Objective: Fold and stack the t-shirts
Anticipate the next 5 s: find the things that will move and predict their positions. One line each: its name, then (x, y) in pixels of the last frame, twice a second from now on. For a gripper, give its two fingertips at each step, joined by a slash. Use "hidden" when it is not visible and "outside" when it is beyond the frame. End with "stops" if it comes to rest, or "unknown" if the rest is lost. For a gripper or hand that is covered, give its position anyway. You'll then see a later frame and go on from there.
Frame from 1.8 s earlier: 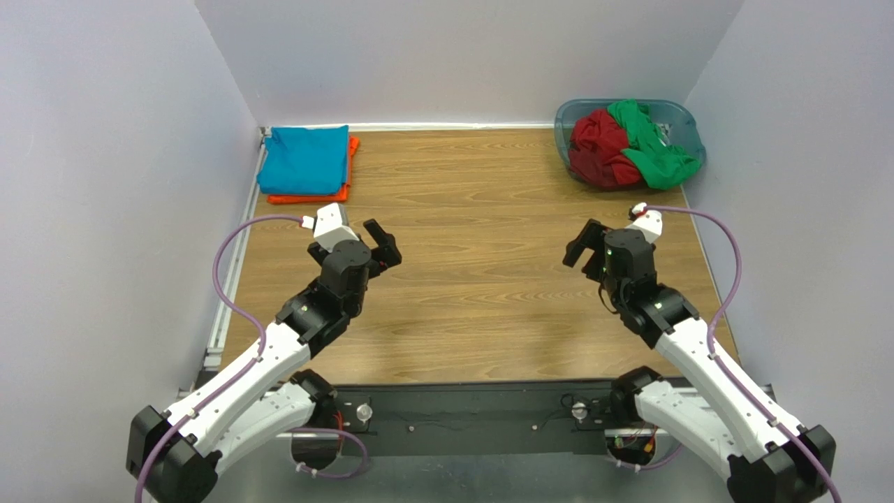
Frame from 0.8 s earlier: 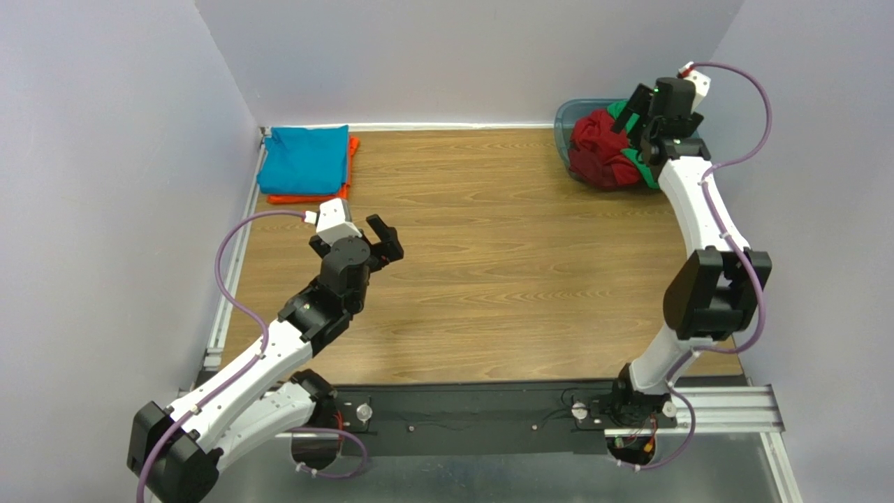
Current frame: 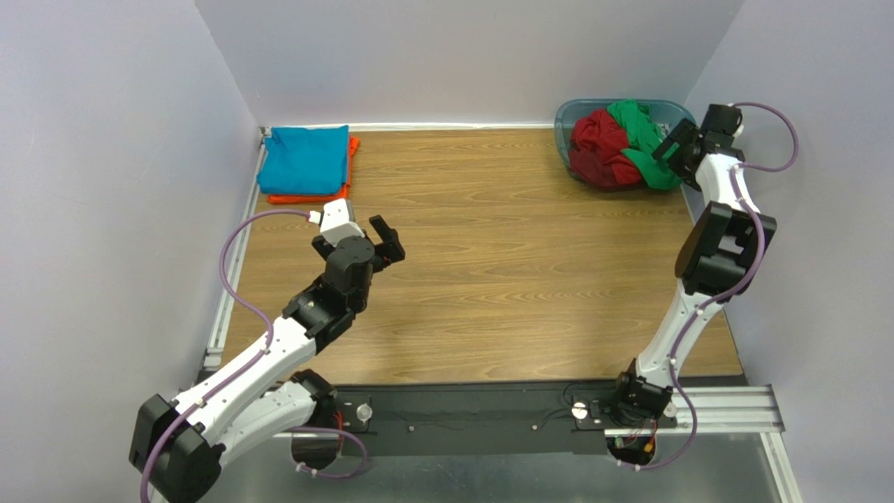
green t-shirt: (651, 145) (651, 145) (654, 138) (668, 123) (664, 112) (552, 164) (457, 219) (456, 260) (467, 272) (469, 272) (454, 229)
left gripper: (374, 218)/(314, 242) (377, 218)/(316, 241) (377, 217)/(315, 240) (373, 217)/(313, 240) (365, 217)/(308, 242) (362, 220)/(306, 248) (349, 229)/(296, 261) (348, 241)/(299, 275) (397, 286)/(372, 300) (405, 291)/(390, 300) (384, 198)/(374, 210)
right gripper: (655, 156)/(684, 179) (671, 161)/(684, 173) (689, 143)/(696, 150) (706, 98)/(712, 108) (687, 47)/(694, 59) (562, 92)/(568, 102) (449, 151)/(453, 159) (496, 226)/(502, 234) (527, 277)/(555, 287) (529, 309)/(552, 315) (543, 227)/(555, 236)

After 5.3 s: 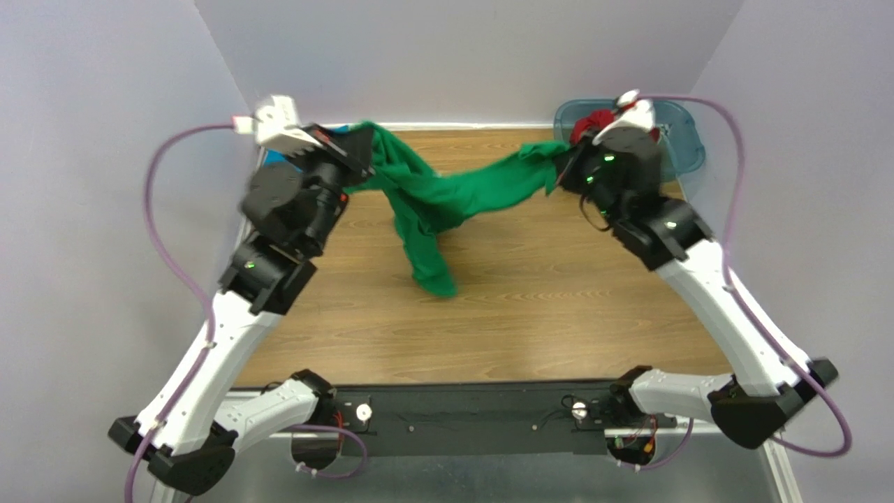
green t-shirt: (441, 196) (452, 151) (468, 180) (470, 102) (461, 163) (451, 224) (451, 224) (451, 224) (450, 227) (447, 235) (441, 256)
left gripper: (369, 129)/(362, 141) (269, 52)/(261, 62) (305, 26)/(297, 35) (349, 43)/(341, 50) (353, 183)/(341, 201) (328, 225)/(287, 262) (350, 201)/(306, 239) (362, 211)/(318, 246) (358, 210)/(314, 245) (355, 210)/(310, 245) (347, 211)/(302, 244)
right gripper: (555, 159)/(560, 172) (624, 73)/(629, 85) (606, 53)/(610, 66) (593, 55)/(593, 68) (564, 212)/(574, 227) (531, 287)/(578, 299) (483, 261)/(527, 253) (466, 274)/(496, 261) (470, 290)/(481, 286) (467, 328)/(480, 321) (454, 388)/(480, 373)

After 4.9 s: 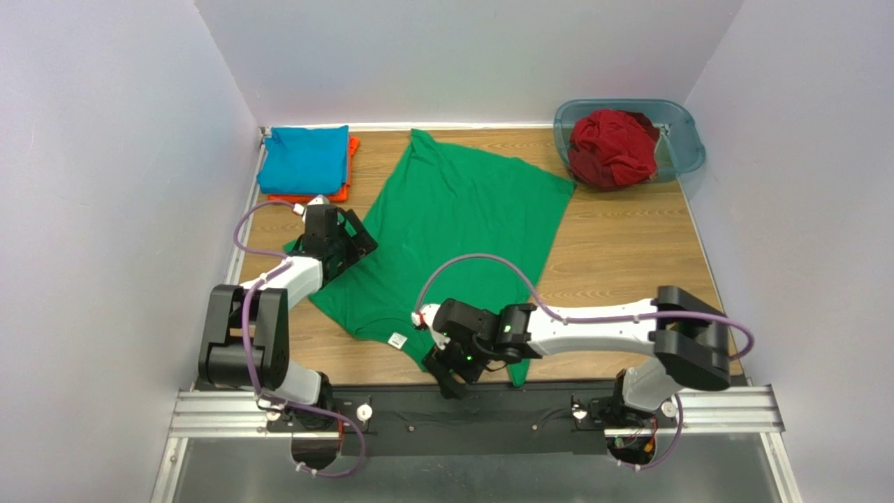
left gripper: (348, 211)/(303, 245) (342, 210)/(298, 243) (343, 211)/(299, 243) (341, 206)/(297, 238) (336, 203)/(291, 235) (336, 201)/(289, 234) (360, 212)/(316, 245) stops
right gripper: (450, 395)/(472, 379) (473, 359)/(512, 348) (500, 363)/(532, 356) (529, 377)/(543, 371) (523, 363)/(546, 359) (479, 337)/(511, 329) (492, 333)/(517, 327) (499, 339)/(516, 334) (502, 343)/(515, 338) (510, 345)/(521, 341) (513, 352)/(524, 348)

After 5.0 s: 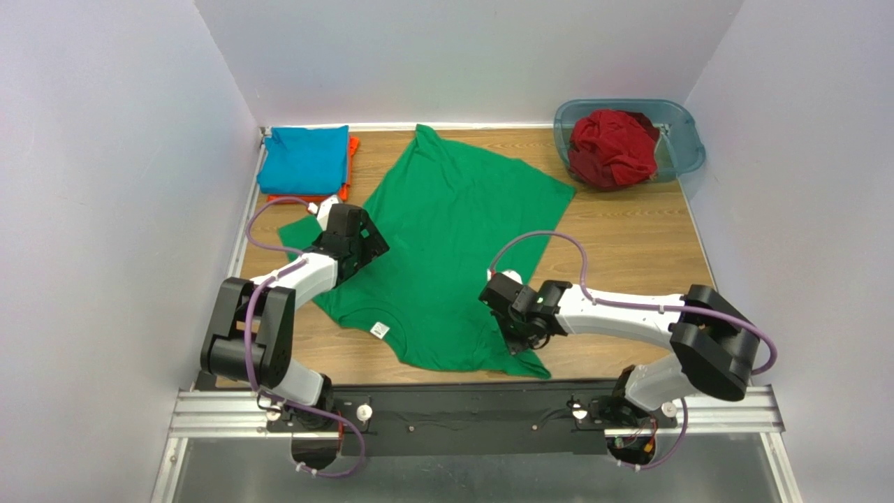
green t-shirt: (437, 254) (440, 261) (440, 263) (440, 263) (440, 263) (440, 263) (440, 263) (441, 261) (466, 271) (470, 261) (467, 254)
left gripper: (365, 211)/(321, 245) (366, 211)/(323, 243) (367, 211)/(324, 242) (376, 221)/(326, 256) (386, 235)/(339, 271) (384, 249)/(338, 279) (360, 232)/(316, 264) (360, 219)/(327, 246) (415, 182)/(384, 202) (446, 152)/(407, 168) (439, 148)/(383, 157)
right gripper: (513, 352)/(524, 348) (532, 362)/(543, 358) (539, 359)/(561, 359) (501, 346)/(542, 337) (511, 336)/(556, 328) (532, 313)/(581, 313) (493, 199)/(539, 204) (508, 204)/(548, 211) (539, 264)/(577, 279) (544, 287)/(585, 305) (541, 277)/(587, 293)

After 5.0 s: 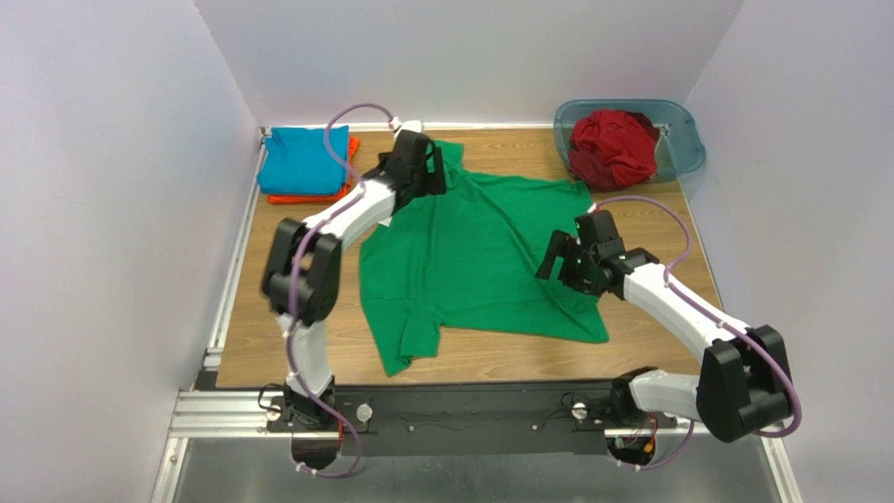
green t-shirt: (467, 254) (466, 255) (462, 260) (454, 271) (454, 271) (454, 271) (458, 266) (464, 259) stops
left gripper: (439, 148)/(383, 156) (418, 197)/(367, 213) (405, 212)/(356, 232) (390, 204)/(337, 224) (393, 141)/(338, 164) (400, 145)/(349, 163) (404, 138)/(357, 153) (411, 116)/(365, 134) (403, 102)/(358, 131) (393, 78)/(345, 116) (393, 171)/(339, 195)
right gripper: (541, 277)/(587, 293) (543, 262)/(589, 277) (542, 254)/(588, 270) (539, 239)/(585, 254) (518, 208)/(564, 218) (515, 207)/(557, 214) (519, 199)/(559, 206) (521, 189)/(562, 198) (523, 185)/(564, 194) (534, 180)/(578, 191) (547, 243)/(596, 257)

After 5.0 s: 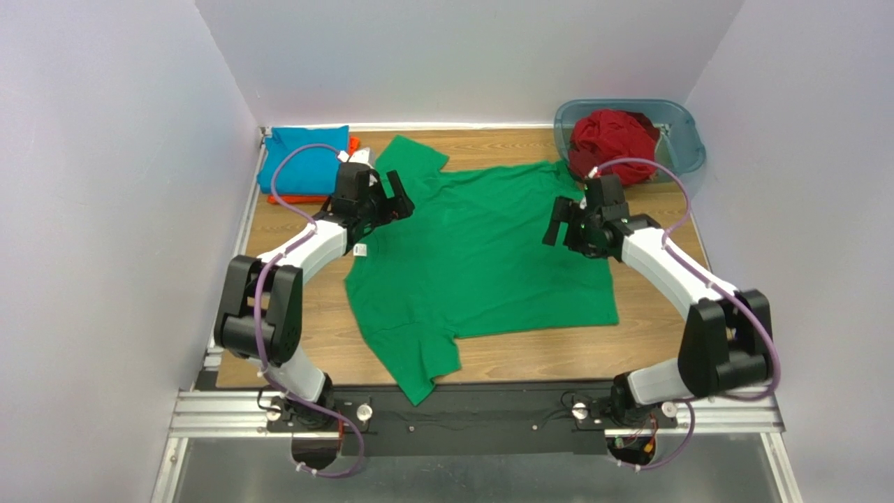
left gripper: (393, 172)/(339, 196) (391, 157)/(342, 176) (399, 135)/(353, 152) (395, 119)/(348, 136) (385, 127)/(331, 149) (399, 247)/(351, 273) (410, 320)/(376, 343) (419, 379)/(398, 389) (416, 385)/(402, 393) (417, 369)/(406, 377) (422, 345)/(413, 354)
right gripper: (548, 243)/(596, 257) (553, 260)/(605, 281) (563, 264)/(613, 282) (567, 265)/(616, 282) (569, 262)/(618, 281) (572, 262)/(621, 280) (571, 265)/(620, 283) (569, 267)/(618, 286) (568, 269)/(617, 287) (570, 277)/(617, 299) (571, 289)/(616, 318)

